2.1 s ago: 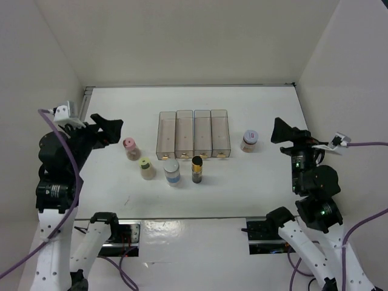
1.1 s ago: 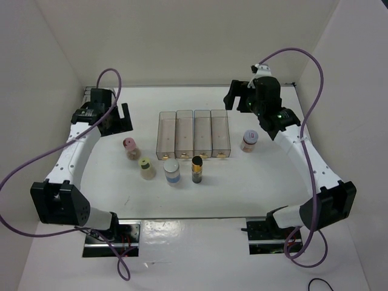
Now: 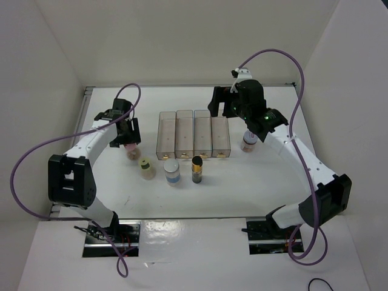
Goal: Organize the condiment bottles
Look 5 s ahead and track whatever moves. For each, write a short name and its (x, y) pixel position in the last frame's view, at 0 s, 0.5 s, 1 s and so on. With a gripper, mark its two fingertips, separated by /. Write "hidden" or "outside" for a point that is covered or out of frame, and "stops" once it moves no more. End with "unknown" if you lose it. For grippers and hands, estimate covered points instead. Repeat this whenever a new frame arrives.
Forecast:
pink-capped spice bottle: (132, 149) (131, 142) (138, 122) (159, 116) (164, 118) (165, 122) (166, 128) stops
robot's left gripper: (119, 146)/(137, 143) (123, 145)/(134, 143) (124, 104)/(137, 101) (151, 110)/(163, 110) (156, 113)/(167, 113) (157, 117)/(168, 117) (159, 122)/(170, 122) (156, 124)/(172, 125) (148, 110)/(170, 111) (129, 161)/(150, 158) (134, 162)/(155, 159)
robot's right gripper: (209, 105)/(229, 104) (212, 106)/(233, 105) (216, 104)/(238, 104) (222, 102)/(243, 103) (221, 106)/(242, 107) (222, 108)/(242, 109) (221, 109)/(242, 109) (221, 111)/(241, 111) (221, 112)/(242, 112) (222, 115)/(243, 115) (222, 115)/(243, 115)

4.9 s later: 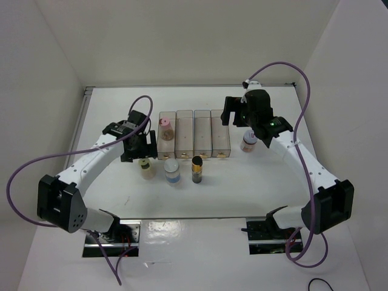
yellow-capped spice bottle: (146, 169) (146, 169) (147, 159) (151, 141) (159, 136) (162, 135) (163, 138) (164, 142) stops
robot's left gripper: (133, 160)/(154, 157) (134, 165)/(154, 163) (139, 164)/(151, 163) (141, 133)/(154, 131) (151, 132)/(163, 131) (155, 131)/(166, 131) (156, 134)/(168, 134) (156, 137)/(170, 137) (154, 135)/(173, 136) (147, 136)/(168, 139) (158, 154)/(177, 159)

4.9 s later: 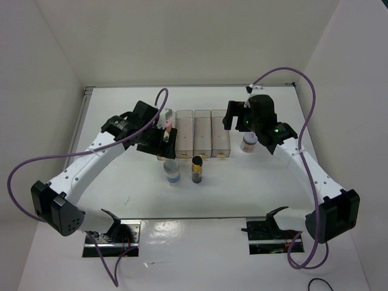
blue-labelled shaker with silver lid: (172, 172) (172, 172) (172, 172) (172, 172) (172, 172) (174, 155) (179, 136) (183, 127) (184, 126) (181, 130) (184, 133)
robot's left gripper: (155, 152)/(175, 157) (158, 156)/(178, 163) (161, 159)/(181, 166) (163, 162)/(181, 169) (165, 164)/(179, 169) (168, 144)/(184, 149) (165, 123)/(181, 127) (175, 116)/(190, 119) (177, 114)/(192, 118) (174, 120)/(188, 123) (177, 123)/(191, 126)
robot's right gripper: (224, 119)/(244, 120) (225, 121)/(245, 121) (226, 120)/(246, 121) (228, 120)/(249, 121) (230, 122)/(251, 124) (234, 124)/(255, 127) (235, 124)/(256, 128) (236, 124)/(256, 128) (236, 126)/(256, 130) (239, 128)/(259, 133) (238, 133)/(257, 138)

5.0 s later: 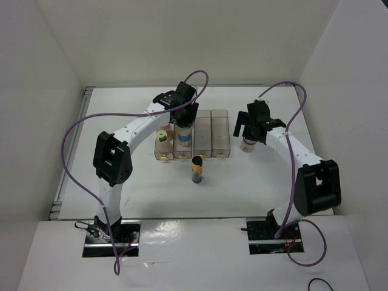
short white-lidded jar: (249, 141) (248, 141) (248, 141) (248, 141) (250, 140) (240, 120) (225, 125) (221, 130) (219, 134) (219, 137) (217, 138)
robot's left gripper: (177, 123)/(191, 126) (175, 120)/(194, 125) (168, 98)/(191, 102) (139, 113)/(161, 111) (130, 121)/(151, 118) (121, 138)/(140, 131) (119, 143)/(138, 135) (117, 143)/(136, 135) (118, 142)/(136, 135) (121, 143)/(139, 136) (122, 144)/(139, 137)
robot's right gripper: (238, 133)/(257, 138) (237, 137)/(256, 141) (241, 137)/(260, 142) (244, 139)/(257, 142) (245, 137)/(259, 141) (235, 115)/(250, 117) (218, 123)/(232, 123) (216, 128)/(229, 128) (214, 131)/(228, 131) (214, 135)/(228, 134) (211, 136)/(225, 135)

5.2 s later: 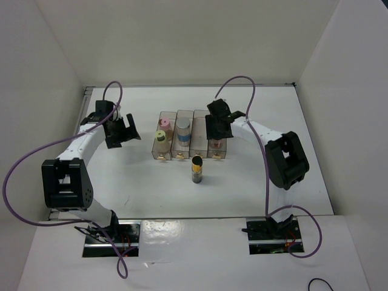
black and gold capped bottle: (197, 169) (197, 169) (197, 169) (197, 169) (197, 169) (197, 169) (197, 169) (198, 168) (201, 146) (210, 133) (205, 130)
robot's left gripper: (122, 145)/(139, 138) (125, 149)/(143, 142) (129, 152)/(147, 146) (135, 155)/(154, 151) (132, 156)/(150, 151) (126, 151)/(145, 145) (123, 149)/(142, 143) (120, 148)/(140, 142) stops
robot's right gripper: (210, 136)/(224, 135) (209, 134)/(228, 133) (212, 122)/(232, 122) (216, 125)/(237, 126) (199, 138)/(220, 133) (190, 153)/(208, 144) (189, 165)/(206, 155) (192, 163)/(201, 157) (194, 141)/(203, 136) (206, 124)/(216, 121) (201, 123)/(210, 119)

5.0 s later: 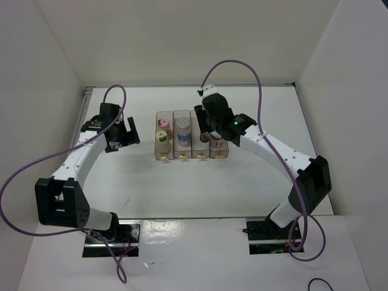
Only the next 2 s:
black and gold capped bottle: (205, 130) (201, 133) (201, 140) stops
robot's right gripper: (200, 123)/(210, 119) (196, 125)/(205, 122) (196, 132)/(205, 129) (195, 132)/(204, 128) (194, 133)/(210, 127)

